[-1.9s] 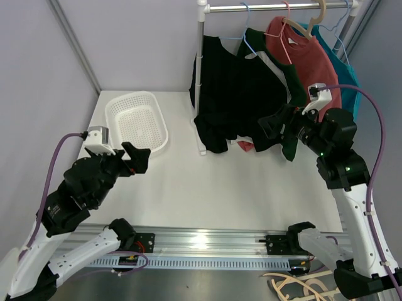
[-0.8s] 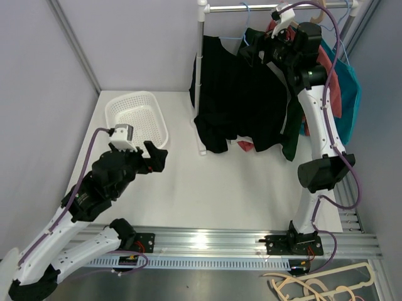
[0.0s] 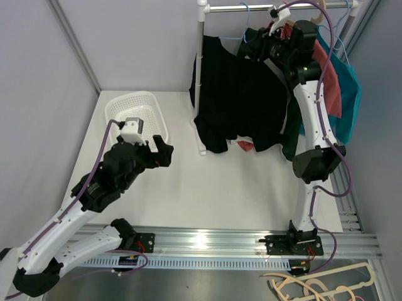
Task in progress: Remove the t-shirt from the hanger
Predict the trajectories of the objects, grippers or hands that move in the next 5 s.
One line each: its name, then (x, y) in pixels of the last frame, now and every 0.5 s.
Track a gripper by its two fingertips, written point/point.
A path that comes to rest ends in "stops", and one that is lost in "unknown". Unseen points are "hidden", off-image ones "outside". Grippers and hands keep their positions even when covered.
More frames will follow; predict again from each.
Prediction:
black t-shirt: (237, 97) (237, 96) (237, 93) (236, 109) (225, 119) (219, 126) (216, 127) (217, 129) (221, 145) (216, 144) (210, 133)
light blue wire hanger: (244, 50) (242, 48) (244, 42) (250, 50) (248, 57) (240, 65) (232, 66) (237, 58) (235, 58) (247, 65) (249, 62)
robot's left gripper: (149, 146)/(172, 147) (149, 147)/(173, 147) (150, 147)/(173, 147) (156, 142)/(179, 147) (205, 157)/(225, 177) (205, 150)/(227, 170) (217, 149)/(223, 154) (227, 161)/(227, 161) (238, 186)/(238, 186) (216, 182)/(216, 182) (196, 176)/(196, 176)
robot's right gripper: (241, 47)/(246, 45) (242, 45)/(242, 45) (241, 37)/(241, 37) (251, 48)/(251, 48) (244, 61)/(244, 61) (236, 67)/(236, 67) (226, 71)/(226, 71) (234, 61)/(234, 61) (236, 59)/(236, 59) (247, 60)/(247, 60) (247, 60)/(247, 60)

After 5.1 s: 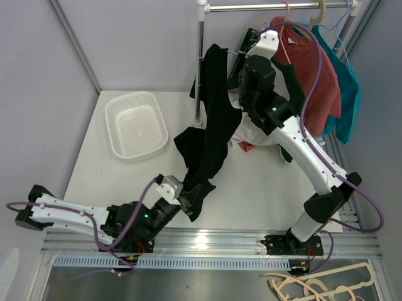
black t-shirt: (209, 130) (210, 144) (224, 131) (222, 132) (219, 134) (217, 134) (217, 133) (218, 128) stops
light blue wire hanger: (248, 61) (245, 66) (256, 67) (253, 71) (245, 75) (245, 75) (245, 72) (245, 62) (247, 60) (242, 66) (244, 65)
robot's left gripper: (204, 180)/(204, 180) (215, 191)/(215, 191) (211, 176)/(229, 191) (221, 165)/(244, 184) (236, 152)/(262, 165) (234, 149)/(237, 150) (232, 153)/(232, 153) (241, 179)/(241, 179) (222, 164)/(240, 177) (215, 145)/(235, 157) (231, 148)/(231, 148)
robot's right gripper: (244, 58)/(244, 58) (241, 61)/(241, 61) (258, 58)/(258, 58) (251, 61)/(251, 61) (243, 64)/(243, 64) (243, 63)/(243, 63) (245, 62)/(245, 62) (246, 49)/(246, 49) (246, 49)/(246, 49) (240, 55)/(240, 55) (239, 56)/(239, 56)

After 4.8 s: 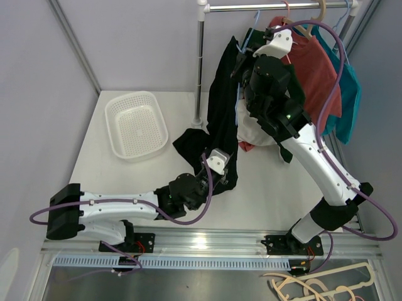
black t-shirt: (217, 129) (217, 129) (219, 150) (217, 158) (210, 148) (201, 121) (180, 105) (159, 82) (150, 104) (146, 124) (148, 127)
light blue wire hanger: (242, 66) (246, 63) (242, 72) (244, 81) (259, 96) (257, 95) (251, 70) (248, 53) (247, 57) (243, 60) (237, 60)
robot's left gripper: (232, 150)/(232, 150) (229, 157)/(229, 157) (236, 175)/(236, 175) (235, 174)/(235, 174) (219, 121)/(219, 121) (191, 77)/(191, 77) (139, 26)/(139, 26) outside (96, 27)/(96, 27) (125, 78)/(125, 78) (132, 116)/(150, 105)
robot's right gripper: (240, 55)/(240, 55) (244, 52)/(244, 52) (241, 55)/(241, 55) (243, 57)/(243, 57) (261, 78)/(261, 78) (252, 71)/(252, 71) (243, 45)/(243, 45) (243, 32)/(243, 32) (240, 39)/(240, 39) (237, 50)/(245, 49) (264, 40)/(292, 38)

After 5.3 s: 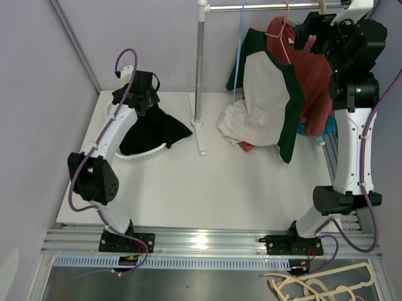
light blue wire hanger: (239, 60) (241, 60) (241, 56) (242, 55) (237, 55) (227, 55) (232, 54) (227, 56) (226, 56) (228, 54) (221, 51)
green and white t-shirt: (264, 97) (264, 97) (264, 97) (258, 99) (244, 98) (233, 94) (253, 95) (257, 106) (257, 130) (250, 134) (245, 131)
pink wire hanger: (280, 48) (280, 48) (280, 48) (269, 50) (249, 52) (238, 52) (266, 43) (273, 53) (277, 78) (288, 85) (279, 85)
robot's left gripper: (129, 110)/(149, 100) (148, 80)/(174, 76) (156, 80)/(184, 79) (156, 79)/(185, 79) (159, 81)/(187, 82) (160, 83)/(188, 84) (166, 83)/(194, 86) (200, 93)/(228, 104) (230, 125)/(255, 143) (233, 157)/(251, 181) (243, 155)/(261, 179)
robot's right gripper: (296, 27)/(326, 25) (274, 48)/(293, 44) (273, 50)/(284, 49) (274, 48)/(274, 48) (243, 52)/(243, 52) (243, 49)/(243, 49) (265, 37)/(265, 37) (274, 50)/(274, 50) (276, 85)/(276, 85) (289, 77)/(289, 77) (276, 80)/(276, 80)

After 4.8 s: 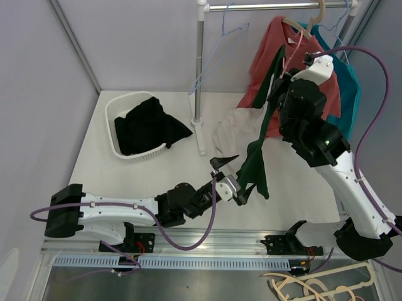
light blue wire hanger: (220, 50) (225, 53) (228, 56) (227, 55) (231, 53) (223, 44) (232, 53) (226, 49) (228, 52) (230, 55) (226, 55)
green and white t-shirt: (246, 132) (244, 131) (241, 143) (243, 150) (247, 143) (243, 139) (242, 147) (200, 127) (174, 115) (155, 107) (157, 121)
pink wire hanger: (281, 85) (274, 85) (270, 76) (275, 70) (277, 71) (285, 87) (283, 77) (266, 59) (259, 53) (252, 48) (235, 53)
robot's left gripper: (240, 156)/(258, 181) (245, 146)/(252, 152) (255, 159)/(255, 159) (251, 172)/(251, 172) (255, 173)/(255, 173) (247, 120)/(247, 120) (237, 136)/(237, 136) (179, 74)/(179, 74) (145, 13)/(145, 13) (103, 0)/(103, 0) (121, 66)/(121, 66)
robot's right gripper: (279, 80)/(279, 80) (268, 81)/(268, 81) (272, 73)/(272, 73) (282, 63)/(282, 63) (280, 60)/(280, 60) (289, 71)/(289, 71) (284, 63)/(284, 63) (262, 47)/(262, 47) (268, 30)/(268, 30) (253, 36)/(253, 36) (231, 46)/(231, 46)

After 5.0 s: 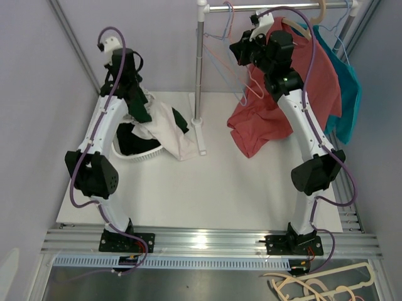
red t-shirt: (288, 91) (288, 91) (288, 91) (288, 91) (288, 91) (287, 91) (278, 91) (275, 93) (258, 91) stops
beige wooden hanger: (308, 33) (308, 33) (308, 33) (308, 33) (308, 33) (308, 33) (303, 33) (296, 36) (268, 36) (264, 36) (264, 36)
robot's left gripper: (123, 72)/(123, 72) (131, 116)/(131, 116) (125, 119)/(141, 108) (130, 90)/(152, 81) (167, 86)/(193, 85) (180, 92)/(207, 95) (183, 93)/(209, 97) (183, 94)/(210, 97) (180, 94)/(208, 97) stops
robot's right gripper: (231, 47)/(231, 47) (235, 44)/(236, 44) (242, 34)/(248, 33) (284, 30)/(301, 31) (297, 36)/(315, 36) (310, 45)/(326, 46) (309, 52)/(311, 52) (303, 56)/(303, 56) (266, 57)/(271, 57) (261, 51)/(272, 51) (264, 35)/(274, 34)

